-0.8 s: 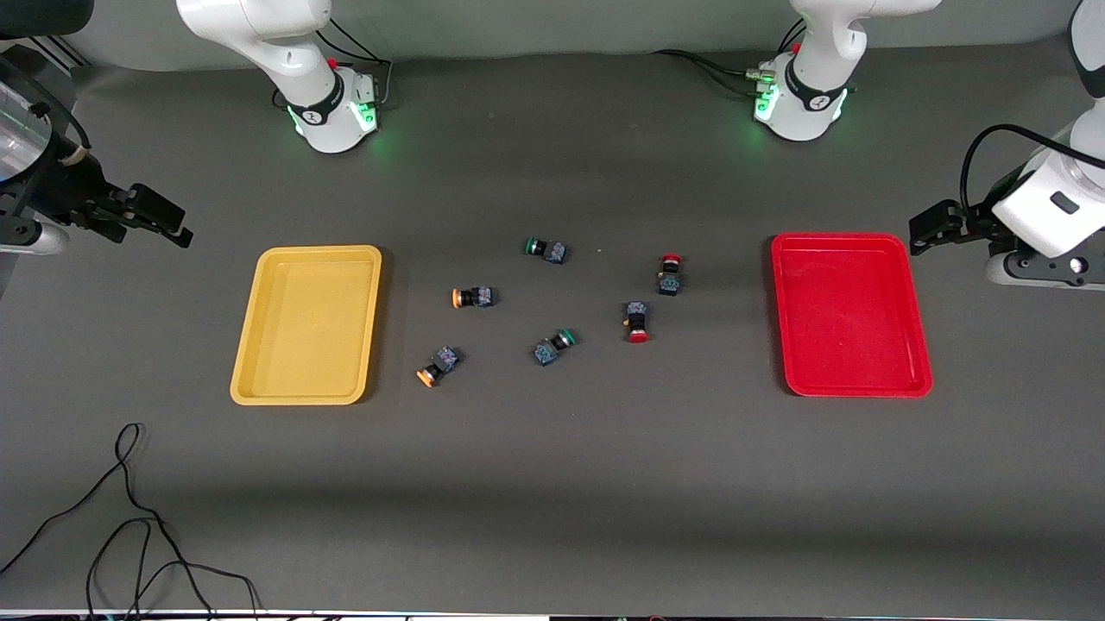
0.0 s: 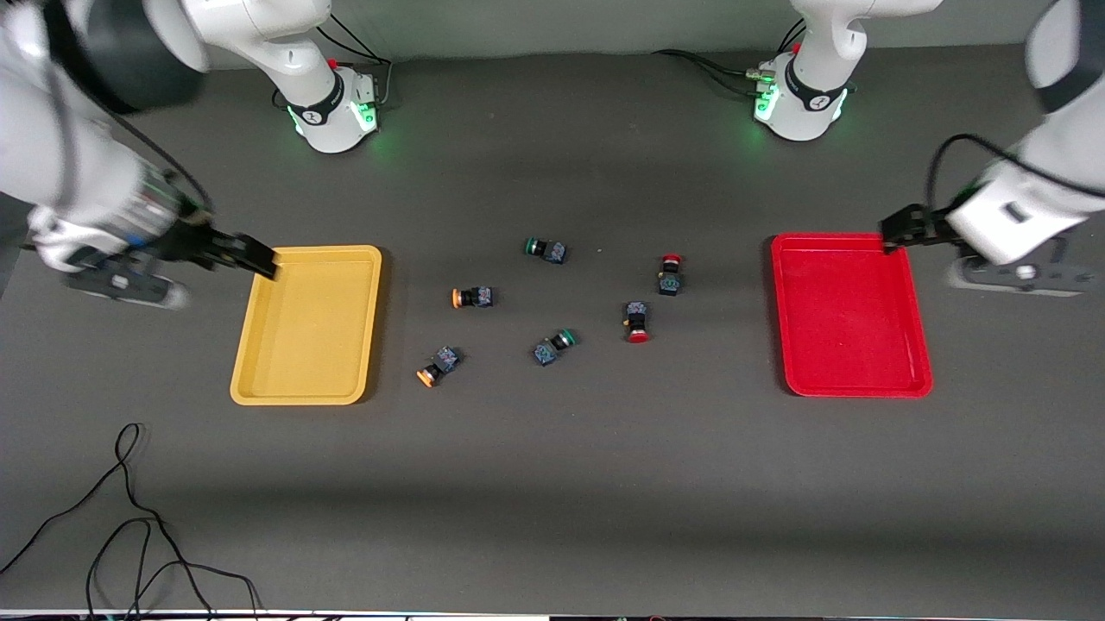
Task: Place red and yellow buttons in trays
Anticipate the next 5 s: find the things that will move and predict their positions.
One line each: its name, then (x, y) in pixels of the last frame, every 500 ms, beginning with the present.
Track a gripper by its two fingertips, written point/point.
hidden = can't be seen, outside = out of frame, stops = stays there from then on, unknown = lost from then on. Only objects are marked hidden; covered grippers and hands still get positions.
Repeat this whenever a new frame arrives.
yellow push button: (471, 297) (471, 297) (471, 297) (471, 297) (471, 297) (436, 297) (377, 292) (334, 287) (330, 286) hidden hidden
red push button: (670, 274) (670, 274) (670, 274) hidden hidden hidden hidden (865, 292) (841, 309) (829, 311) hidden
robot's left gripper: (886, 249)/(956, 254) (706, 238)/(767, 241) (664, 243)/(718, 247) (649, 274)/(694, 277) (647, 279)/(683, 282) (657, 285)/(677, 285) (747, 283)/(772, 279) (893, 304)/(917, 300) (816, 316)/(836, 313) (815, 323)/(862, 319) (802, 330)/(857, 323)
robot's right gripper: (218, 265)/(275, 274) (363, 289)/(404, 319) (444, 292)/(470, 328) (460, 276)/(484, 310) (468, 287)/(479, 304) (443, 291)/(455, 308) (342, 279)/(358, 296) (333, 279)/(347, 292) (310, 282)/(330, 301) (302, 312)/(336, 342) (414, 343)/(443, 378)

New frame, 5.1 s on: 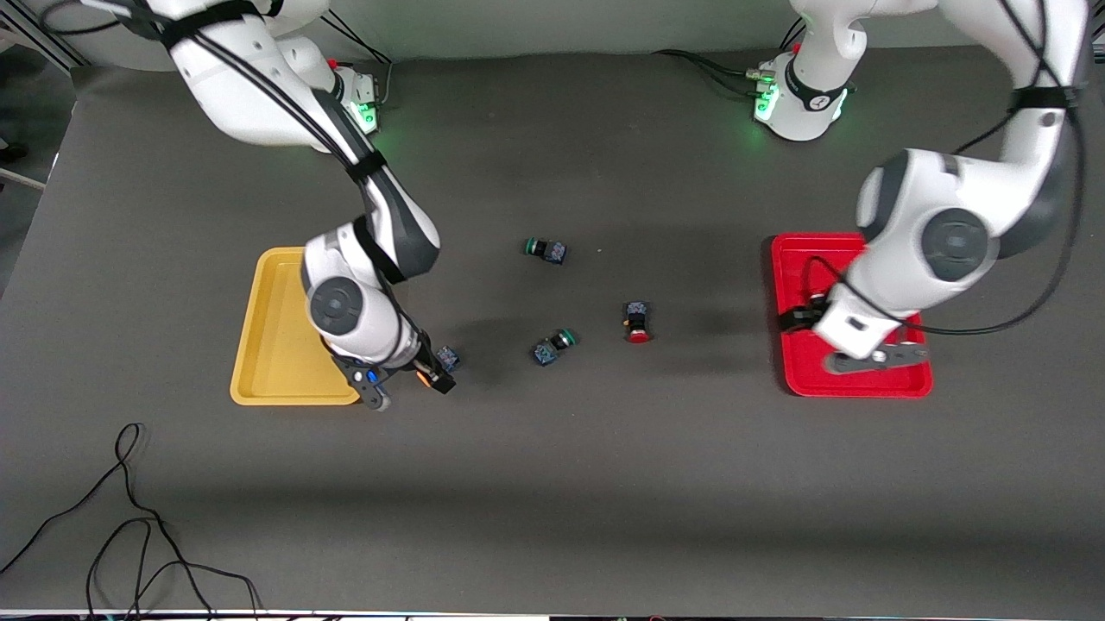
yellow push button: (439, 366) (439, 367) (403, 364) (323, 355) (301, 361) stops
red push button: (637, 321) hidden hidden hidden (734, 279) (864, 285) (899, 297) (881, 304) stops
robot's left gripper: (786, 329)/(840, 321) (637, 320)/(688, 312) (615, 333)/(658, 329) (622, 332)/(638, 331) (672, 312)/(691, 307) (875, 302)/(895, 299) (901, 312)/(919, 310) (870, 316)/(904, 314) (944, 300)/(1003, 297) (957, 268)/(1027, 270) (930, 252)/(1004, 258)
robot's right gripper: (417, 346)/(446, 380) (425, 356)/(449, 383) (414, 362)/(427, 375) (291, 351)/(306, 363) (265, 347)/(293, 366) (175, 297)/(222, 317) (143, 233)/(201, 241) (145, 238)/(207, 237) stops

